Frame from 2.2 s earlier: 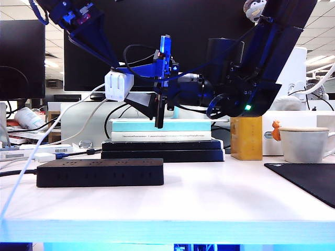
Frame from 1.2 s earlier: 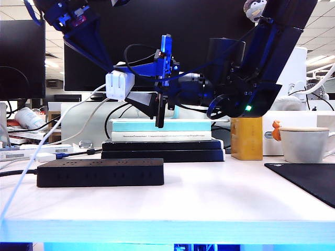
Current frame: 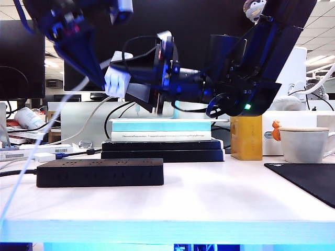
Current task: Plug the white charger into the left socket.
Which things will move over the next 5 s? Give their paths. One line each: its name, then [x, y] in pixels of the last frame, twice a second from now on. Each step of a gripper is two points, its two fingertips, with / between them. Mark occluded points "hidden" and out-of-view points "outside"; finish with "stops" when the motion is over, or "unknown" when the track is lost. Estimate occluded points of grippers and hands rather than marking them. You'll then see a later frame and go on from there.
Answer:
white charger: [118, 75] [118, 88] [122, 123] [122, 134] [121, 138] [121, 139] [121, 140] [121, 140] stops
robot's left gripper: [105, 84]/[105, 84] [94, 72]/[94, 72] [100, 68]/[100, 68] [100, 68]/[100, 68] [111, 76]/[111, 76] [124, 113]/[124, 113] [127, 116]/[127, 116] [127, 120]/[127, 120] [129, 122]/[129, 122] [125, 124]/[126, 124] [125, 127]/[126, 126]
robot's right gripper: [112, 66]/[114, 82] [112, 91]/[115, 100] [113, 124]/[117, 129] [113, 136]/[119, 140] [113, 143]/[119, 144] [113, 144]/[118, 145] [114, 145]/[119, 145] [115, 147]/[120, 146] [116, 149]/[121, 148] [116, 151]/[122, 150] [116, 153]/[122, 151]

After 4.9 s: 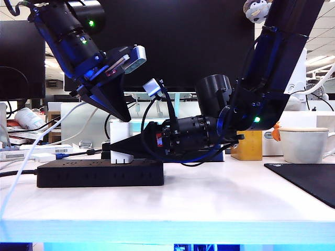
black power strip: [100, 173] [100, 173] [100, 173] [100, 173] [100, 173] [100, 173] [100, 173] [101, 172] [107, 170] stops
robot's left gripper: [125, 127]/[126, 126] [125, 127]/[126, 126] [125, 127]/[126, 126] [124, 127]/[125, 127] [125, 129]/[125, 128] [125, 129]/[125, 128] [124, 128]/[124, 128] [116, 123]/[117, 123] [115, 92]/[115, 92] [95, 3]/[95, 2] outside
robot's right gripper: [116, 153]/[122, 151] [116, 152]/[122, 151] [116, 151]/[122, 149] [116, 153]/[122, 150] [117, 154]/[123, 152] [117, 153]/[124, 152] [117, 153]/[124, 152] [116, 155]/[130, 154] [126, 135]/[141, 136] [143, 38]/[143, 38] outside

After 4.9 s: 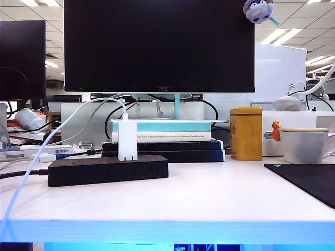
robot's left gripper: outside outside [19, 28]/[19, 27] [11, 122]/[11, 121] [2, 159]/[2, 159] outside/[7, 153] [0, 145]/[8, 147] outside outside outside outside
robot's right gripper: outside outside [320, 79]/[320, 79] [328, 115]/[328, 115] [328, 114]/[328, 114] [328, 114]/[328, 114] [328, 104]/[328, 104] outside outside stops

